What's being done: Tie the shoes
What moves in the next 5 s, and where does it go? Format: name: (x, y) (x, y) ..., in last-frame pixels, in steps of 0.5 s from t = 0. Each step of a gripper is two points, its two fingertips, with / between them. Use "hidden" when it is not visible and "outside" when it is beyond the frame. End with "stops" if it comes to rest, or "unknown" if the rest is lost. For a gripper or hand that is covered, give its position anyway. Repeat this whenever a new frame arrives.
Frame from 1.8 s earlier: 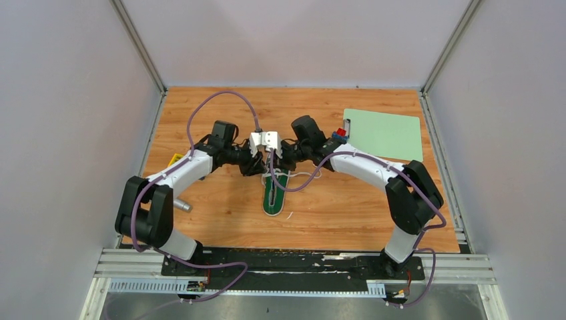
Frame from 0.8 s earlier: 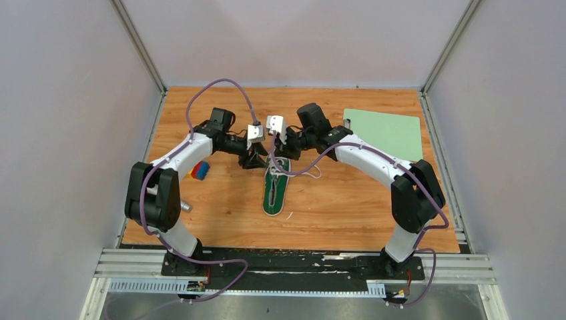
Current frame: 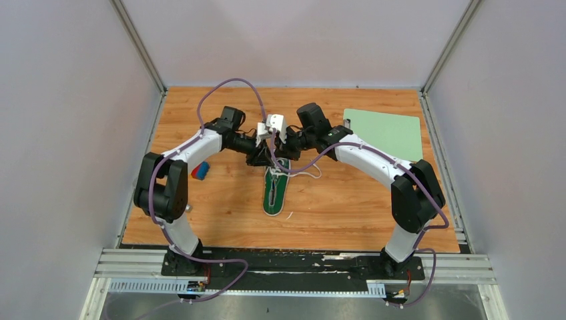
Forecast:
robot's left gripper: (275, 161)/(275, 165) (272, 171)/(272, 174) (273, 170)/(273, 172) (273, 171)/(273, 171) (273, 176)/(273, 176) (276, 174)/(276, 176) (273, 167)/(275, 169) (276, 166)/(278, 170) (281, 164)/(282, 168) (279, 170)/(279, 171) (278, 170)/(278, 170)
robot's right gripper: (274, 156)/(274, 155) (274, 154)/(274, 154) (274, 154)/(274, 153) (278, 152)/(279, 151) (288, 156)/(288, 155) stops

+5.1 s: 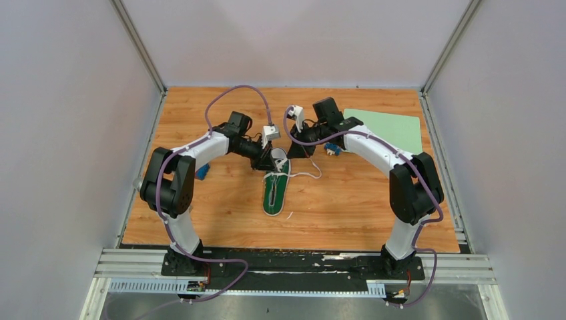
robot's right gripper: (288, 156)/(288, 156) (287, 156)/(287, 155) (287, 154)/(287, 153) (282, 154)/(282, 153) (280, 159)/(280, 158) (281, 159)/(281, 158) (290, 155)/(292, 152) (310, 169)/(314, 166) (310, 169)/(313, 166) (315, 171)/(320, 166) (314, 162)/(315, 162)

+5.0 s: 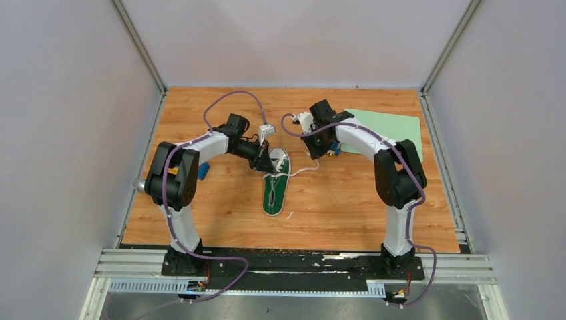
white shoelace: (286, 172) (281, 169) (277, 171) (275, 174) (272, 175) (272, 177) (277, 180) (278, 184) stops
robot's right gripper: (313, 159)/(313, 158) (287, 148)/(287, 147) (269, 158)/(269, 157) (267, 168)/(267, 167) (265, 181)/(265, 180) (269, 195)/(269, 194) (281, 209)/(280, 206) (292, 184)/(294, 176) (279, 184)/(279, 171) (277, 174)/(278, 168) (279, 167)/(279, 166)

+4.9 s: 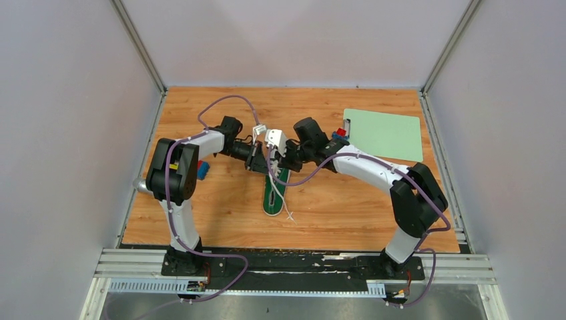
robot's right gripper: (278, 166)/(279, 166) (277, 168)/(278, 168) (278, 166)/(278, 166) (278, 167)/(278, 166) (288, 160)/(291, 155) (283, 178)/(285, 174) (275, 173)/(277, 169) stops

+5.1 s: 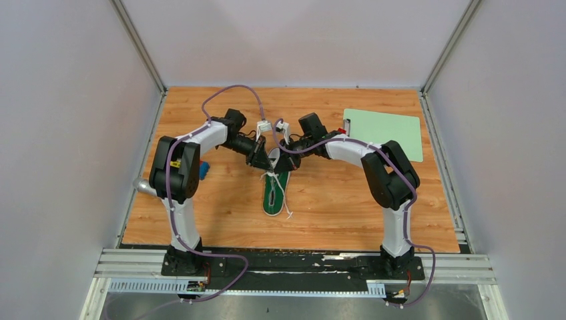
robot's right gripper: (274, 172)/(274, 172) (275, 173)/(275, 172) (276, 173)/(277, 172) (278, 172)/(278, 172) (275, 172)/(275, 172) (272, 172)/(274, 173) (285, 171)/(287, 171) (277, 174)/(279, 174) stops

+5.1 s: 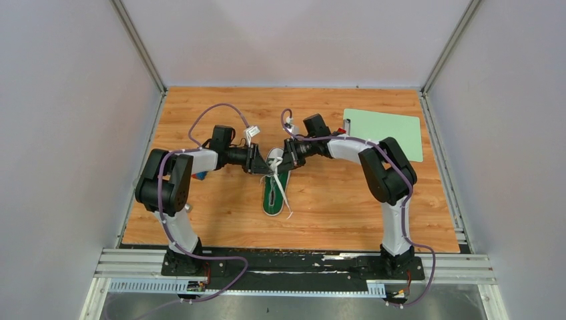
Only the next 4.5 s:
robot's left gripper: (272, 172)/(274, 173) (271, 174)/(273, 175) (277, 155)/(280, 160) (280, 155)/(280, 164) (282, 168)/(281, 174) (267, 175)/(267, 175) (251, 182)/(251, 182) (245, 176)/(245, 176) stops
robot's right gripper: (277, 171)/(277, 171) (283, 170)/(283, 170) (282, 170)/(282, 170) (281, 170)/(282, 170) (281, 170)/(282, 170) (285, 178)/(285, 178) (292, 174)/(292, 174) stops

